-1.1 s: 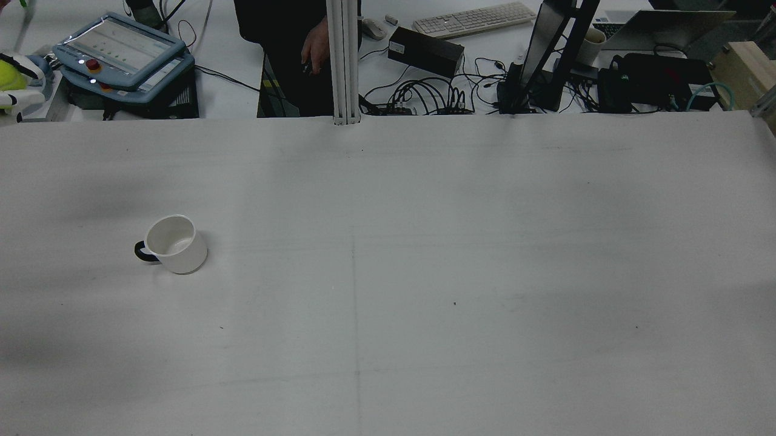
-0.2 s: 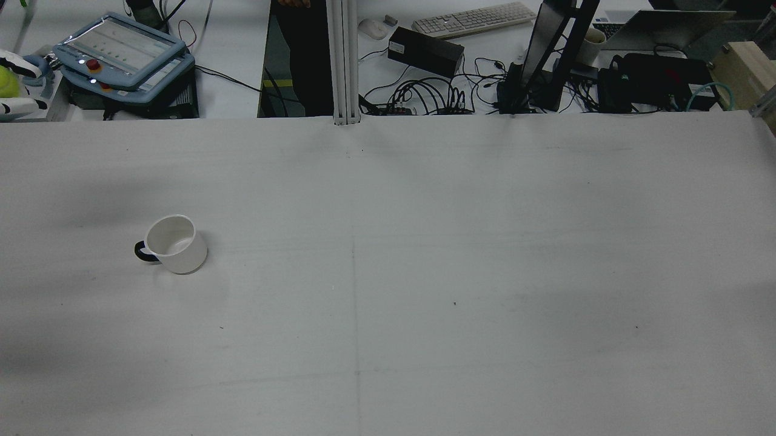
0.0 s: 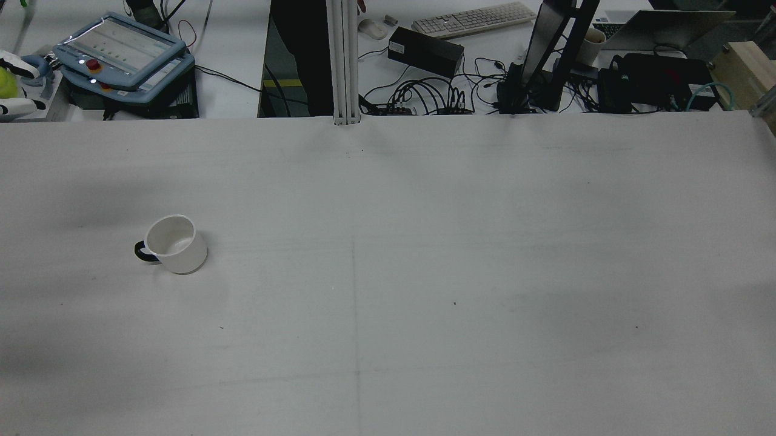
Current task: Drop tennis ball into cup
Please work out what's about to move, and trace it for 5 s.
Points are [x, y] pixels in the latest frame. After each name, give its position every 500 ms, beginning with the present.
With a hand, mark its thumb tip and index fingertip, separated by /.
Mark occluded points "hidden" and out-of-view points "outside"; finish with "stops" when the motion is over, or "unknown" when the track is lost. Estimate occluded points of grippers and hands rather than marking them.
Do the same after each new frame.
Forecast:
yellow tennis ball: [0, 84] [0, 85] [0, 86] [0, 87] hidden hidden hidden hidden [49, 144] [96, 176] [122, 186]
black and white robot hand: [45, 105]/[38, 76] [38, 110]/[32, 77] [32, 110]/[26, 76] [30, 110]/[23, 76] [25, 115]/[15, 83] [24, 116]/[12, 85] [16, 114]/[5, 83] [41, 131]/[34, 100] [99, 166]/[98, 136] [138, 196]/[141, 170] [161, 206]/[163, 181]
human hand on the left: [360, 4]/[365, 11] [363, 18]/[372, 33] [375, 59]/[384, 71] stops
human hand on the right: outside outside [364, 6]/[373, 7] outside [491, 5]/[506, 17] [491, 6]/[505, 19] [491, 6]/[504, 20] [473, 4]/[485, 18] [444, 0]/[452, 12] [438, 0]/[445, 4] outside

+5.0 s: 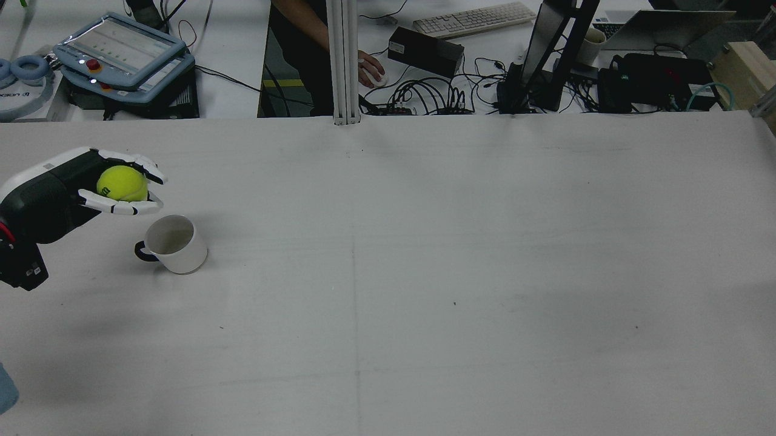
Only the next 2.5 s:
yellow tennis ball: [122, 187] [127, 189] [157, 225] [175, 241] stops
black and white robot hand: [161, 206]/[164, 182] [161, 211]/[174, 179] [158, 212]/[175, 154] [128, 184]/[144, 127] [17, 65]/[23, 29] outside
human hand on the left: [376, 62]/[384, 74] [330, 14]/[324, 25] outside outside [303, 40]/[313, 47] [230, 4]/[221, 15]

